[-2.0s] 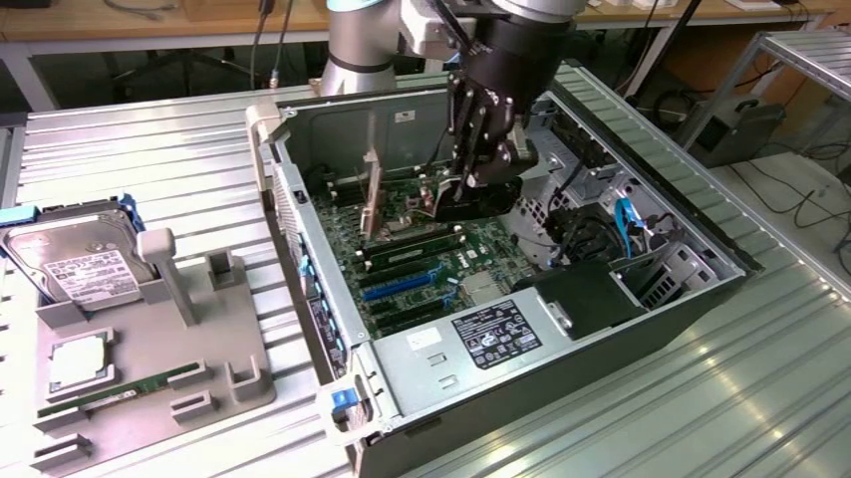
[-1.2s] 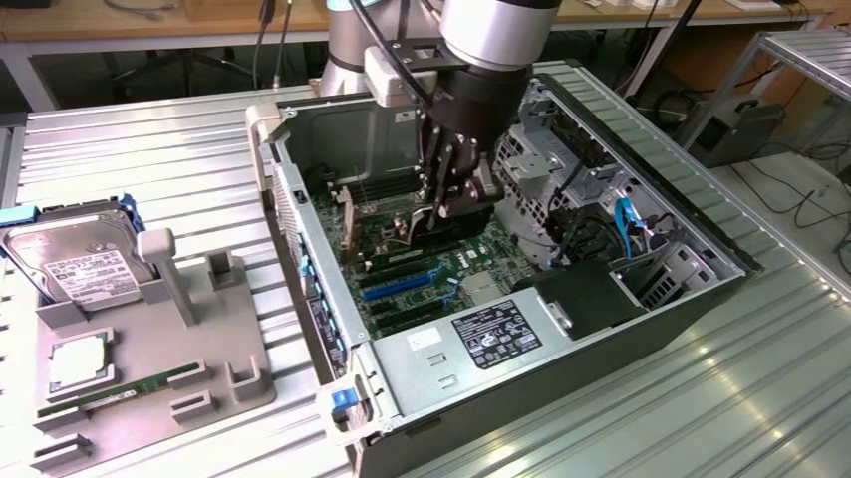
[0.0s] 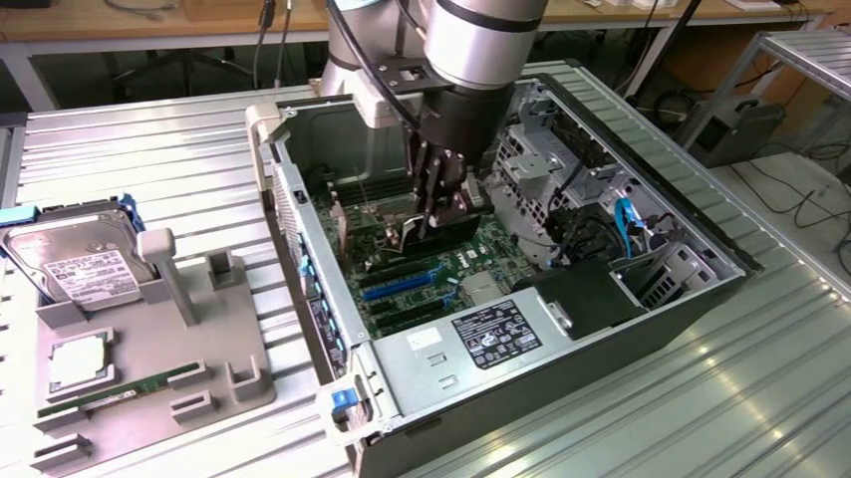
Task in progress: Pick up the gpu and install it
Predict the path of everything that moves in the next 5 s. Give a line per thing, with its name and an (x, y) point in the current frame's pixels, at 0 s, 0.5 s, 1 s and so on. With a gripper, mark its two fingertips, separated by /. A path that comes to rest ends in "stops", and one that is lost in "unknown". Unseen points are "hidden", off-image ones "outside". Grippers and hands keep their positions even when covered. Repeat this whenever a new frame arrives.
graphics card with black heatsink: (412, 232) (410, 237) (408, 242) (406, 246) (405, 250) (404, 254) (402, 258) (401, 263) stops
gripper: (422, 223)/(429, 234) (420, 229)/(426, 240) (418, 235)/(424, 246) (415, 240)/(421, 252) (413, 246)/(420, 257) (413, 248)/(419, 259) (412, 252)/(418, 263) stops

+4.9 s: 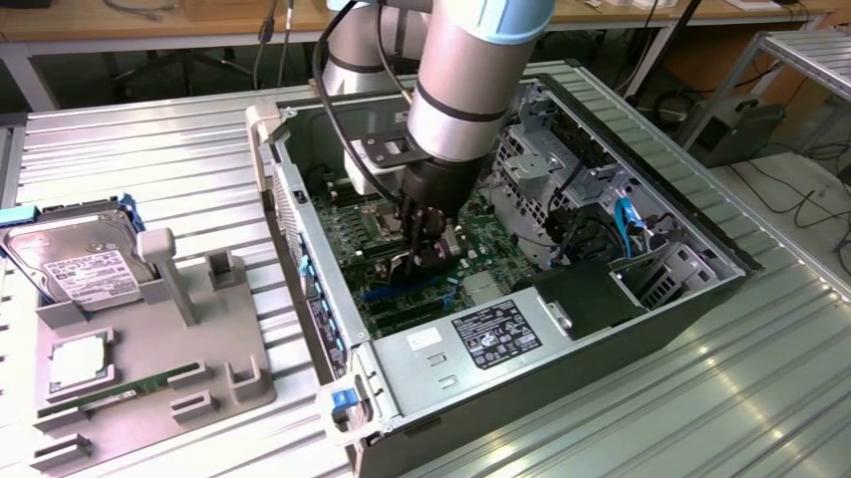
gripper: (407, 255)/(413, 267) (406, 256)/(412, 267) (406, 257)/(411, 268) (405, 259)/(411, 270) (405, 260)/(411, 272) (404, 249)/(415, 269) (406, 239)/(417, 260) (405, 242)/(409, 251) (402, 250)/(402, 250) (400, 253)/(400, 254) (399, 257)/(399, 257)

